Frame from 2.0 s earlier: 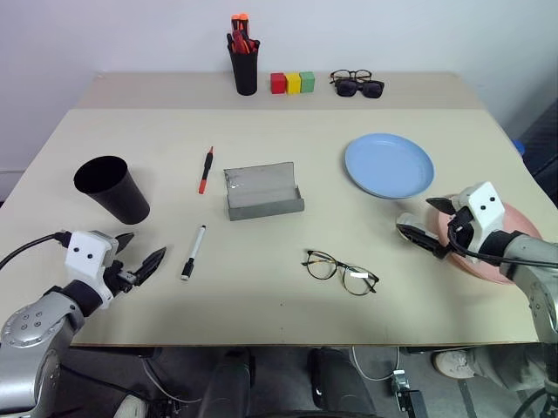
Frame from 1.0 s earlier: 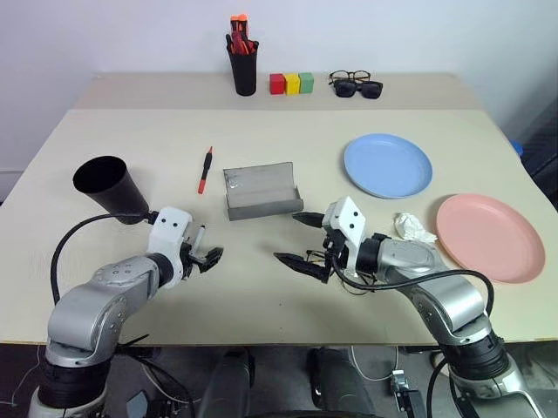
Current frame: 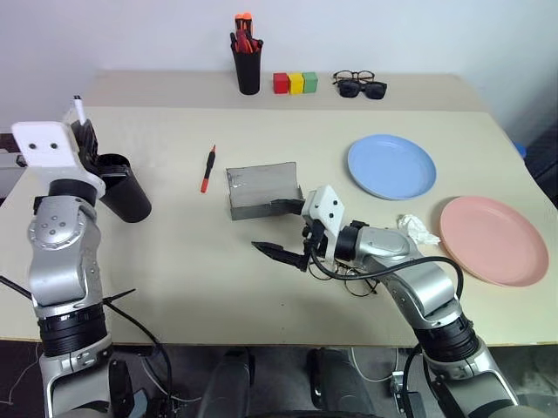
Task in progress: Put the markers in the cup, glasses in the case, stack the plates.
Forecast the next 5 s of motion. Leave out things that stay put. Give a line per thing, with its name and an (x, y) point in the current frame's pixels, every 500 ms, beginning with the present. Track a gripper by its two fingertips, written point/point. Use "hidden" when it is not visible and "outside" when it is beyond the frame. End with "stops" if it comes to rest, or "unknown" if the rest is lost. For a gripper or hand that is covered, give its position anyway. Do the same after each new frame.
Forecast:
white marker with black cap: (86, 132) hidden (111, 186) (107, 187) (109, 186) (113, 184) hidden (105, 188) stops
red and black marker: (206, 170) (206, 170) (206, 170) (200, 172) (152, 129) (75, 118) (106, 172) (102, 177) stops
grey glasses case: (263, 192) (263, 192) (263, 192) (263, 192) (263, 192) (263, 192) (263, 192) (263, 192) (263, 193) (269, 215) (267, 216)
left gripper: (77, 121)/(89, 119) (78, 145)/(122, 137) (180, 144)/(214, 143) (194, 162)/(205, 159) (147, 126)/(155, 125) (74, 133)/(83, 133) (85, 153)/(100, 145) (209, 172)/(245, 179) (258, 215)/(265, 220) (266, 230)/(267, 246) (251, 218)/(257, 243)
right gripper: (270, 202)/(251, 242) (271, 202)/(252, 241) (271, 200)/(251, 239) (275, 199)/(254, 238) (274, 198)/(253, 237) (269, 196)/(250, 236) (269, 197)/(250, 236) (296, 191)/(278, 229) (334, 193)/(313, 230) (348, 226)/(332, 263) (342, 248)/(335, 274)

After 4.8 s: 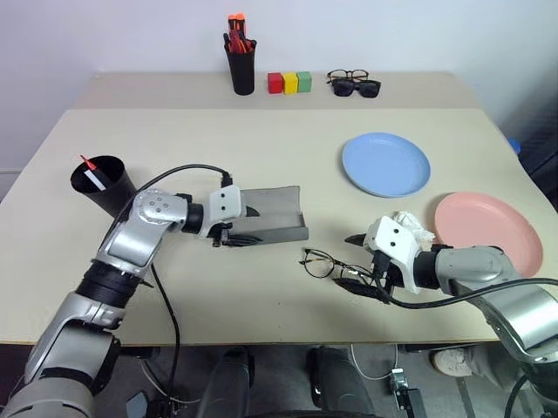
grey glasses case: (267, 216) (267, 216) (263, 217) (261, 218) (266, 218) (262, 224) (265, 240) stops
thin-framed round glasses: (340, 272) (340, 272) (299, 242) (264, 226) (268, 227) (262, 232) hidden hidden hidden hidden hidden
blue plate: (388, 165) (388, 165) (385, 164) (382, 164) (382, 164) (382, 164) (382, 164) (393, 156) (457, 196) (494, 230) (494, 237)
crumpled white tissue: (414, 228) (414, 228) (414, 228) (414, 228) hidden hidden (414, 228) (414, 228) (414, 228) (412, 227) (439, 207)
left gripper: (260, 215)/(263, 240) (238, 223)/(248, 248) (208, 231)/(223, 253) (187, 228)/(205, 247) (242, 159)/(248, 162) (256, 185)/(261, 189) (252, 226)/(256, 229) (262, 219)/(266, 222) (278, 213)/(282, 217) (280, 213)/(284, 217) (263, 213)/(268, 217)
right gripper: (344, 240)/(332, 280) (339, 259)/(338, 265) (298, 232)/(298, 238) (264, 210)/(262, 222) (286, 192)/(276, 223) (334, 201)/(319, 227) (364, 177)/(345, 196) (373, 179)/(364, 191) (429, 208)/(424, 217) (435, 221)/(422, 233) (443, 203)/(431, 213)

